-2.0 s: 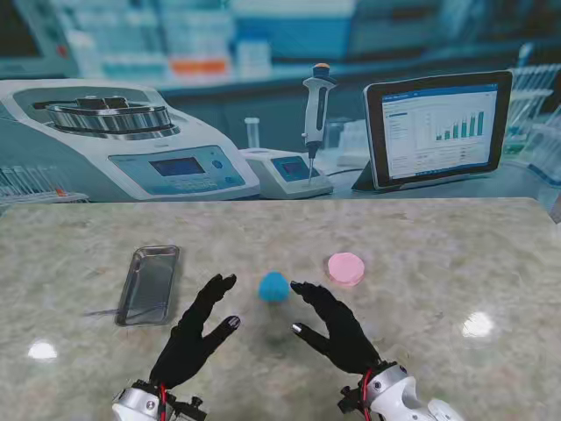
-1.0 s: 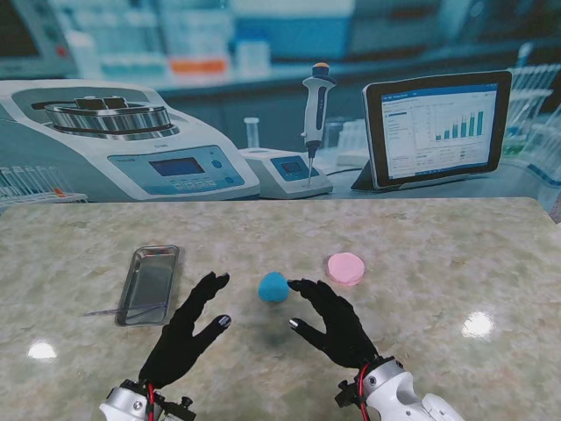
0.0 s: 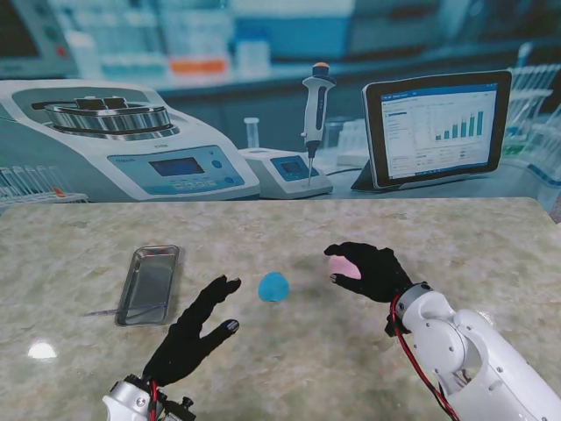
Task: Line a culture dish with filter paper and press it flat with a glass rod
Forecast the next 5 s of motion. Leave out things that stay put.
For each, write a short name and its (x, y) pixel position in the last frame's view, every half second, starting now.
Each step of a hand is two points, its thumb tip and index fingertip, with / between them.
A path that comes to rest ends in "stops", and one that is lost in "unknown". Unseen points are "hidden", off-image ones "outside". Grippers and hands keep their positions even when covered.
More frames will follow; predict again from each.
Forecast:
right robot hand: (332, 277)/(325, 253) (334, 266)/(328, 241) (338, 271)/(328, 243) (335, 278)/(325, 250) (333, 283)/(324, 253) (337, 288)/(325, 256) (337, 285)/(323, 258) stops

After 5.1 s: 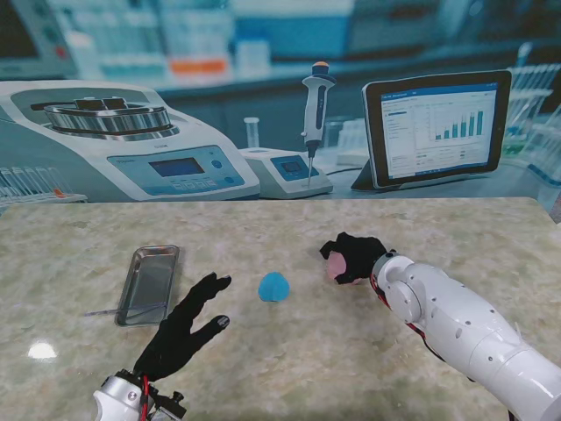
pink culture dish lid: (345, 264) (352, 259) (374, 260) (400, 269) (418, 285) (422, 291) (422, 292) (423, 293) (423, 293) hidden (423, 293)
right robot hand: (337, 281)/(324, 256) (344, 276)/(332, 251) (366, 277)/(356, 251) (390, 288)/(383, 260) (406, 303)/(399, 276) (410, 308)/(401, 282) (409, 310)/(399, 281) (399, 306)/(390, 272) (374, 287)/(367, 254) (329, 276)/(320, 244) (299, 277)/(291, 247)

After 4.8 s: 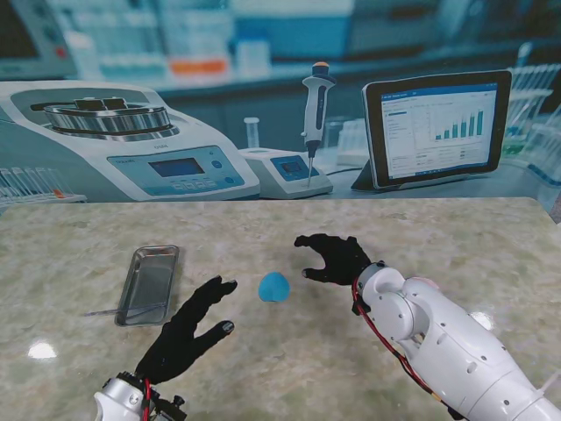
right robot hand: (304, 273)/(295, 244) (288, 285)/(283, 254) (273, 296)/(271, 264) (269, 307)/(270, 268) (270, 308)/(271, 269) (269, 310)/(269, 271) (269, 311)/(268, 272) (271, 306)/(268, 274) (273, 300)/(270, 274) (272, 296)/(271, 275) (274, 286)/(271, 273)

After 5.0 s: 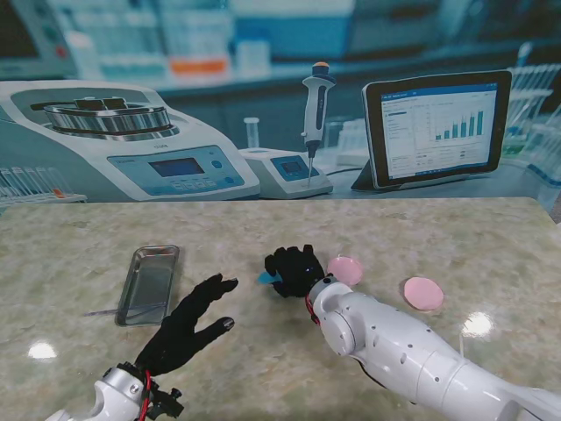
blue filter paper: (273, 276) (278, 272) (282, 273) (283, 274) (282, 273) (290, 265) (318, 259) (337, 256) (342, 255) stops
right robot hand: (274, 286)/(271, 273) (276, 275)/(274, 267) (284, 269)/(281, 261) (285, 271)/(282, 263) (285, 270)/(282, 262) (293, 262)/(290, 255) (322, 257)/(318, 249) (341, 255)/(337, 247) (346, 254)/(342, 246) (345, 254)/(342, 248) (345, 262)/(342, 255)

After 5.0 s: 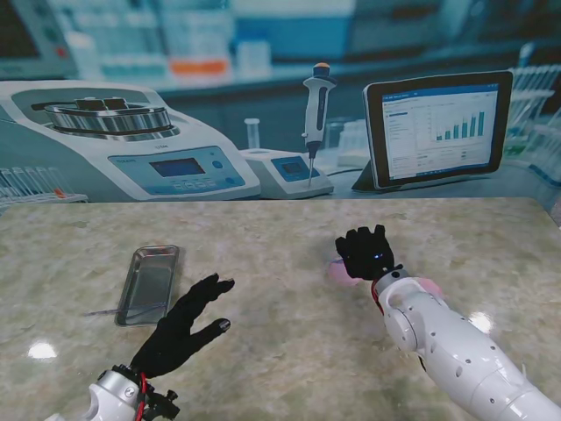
left robot hand: (227, 324)/(232, 282) (227, 324)/(232, 282) (227, 324)/(232, 282) (228, 325)/(233, 282) (229, 324)/(234, 282) (228, 322)/(233, 280) (219, 306)/(222, 267) (209, 290)/(211, 254) (186, 288)/(186, 257) (154, 292)/(151, 269) (123, 296)/(117, 281)
right robot hand: (345, 262)/(342, 255) (346, 275)/(343, 265) (345, 282)/(343, 266) (341, 279)/(338, 253) (319, 274)/(318, 243) (298, 285)/(301, 250) (290, 296)/(293, 257) (282, 307)/(285, 265) stops

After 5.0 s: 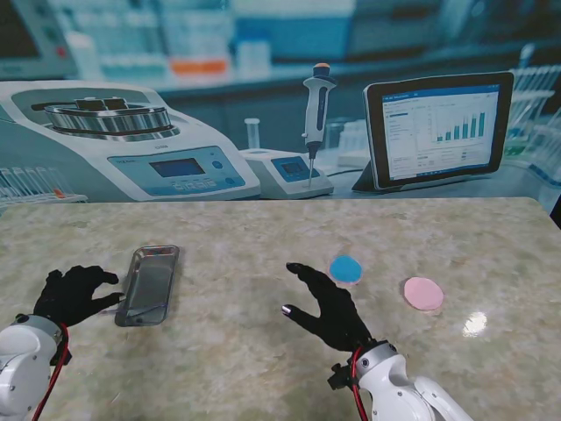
thin glass rod: (125, 310) (125, 310) (125, 310) (125, 310) (125, 309) (125, 307) (119, 303) (118, 300) (115, 296) (144, 293) (191, 300)
left robot hand: (123, 296)/(117, 281) (117, 306)/(112, 292) (113, 314)/(108, 302) (109, 317)/(107, 308) (109, 316)/(106, 310) (108, 314)/(105, 310) (103, 312)/(100, 307) (102, 308)/(98, 302) (102, 302)/(96, 296) (125, 298)/(122, 290) (172, 303)/(168, 296)
right robot hand: (283, 309)/(288, 266) (283, 309)/(287, 266) (283, 309)/(287, 267) (283, 310)/(286, 268) (283, 310)/(286, 270) (282, 310)/(285, 271) (281, 310)/(284, 271) (281, 310)/(284, 271) (281, 310)/(285, 271) (284, 306)/(286, 269) (280, 312)/(272, 279)

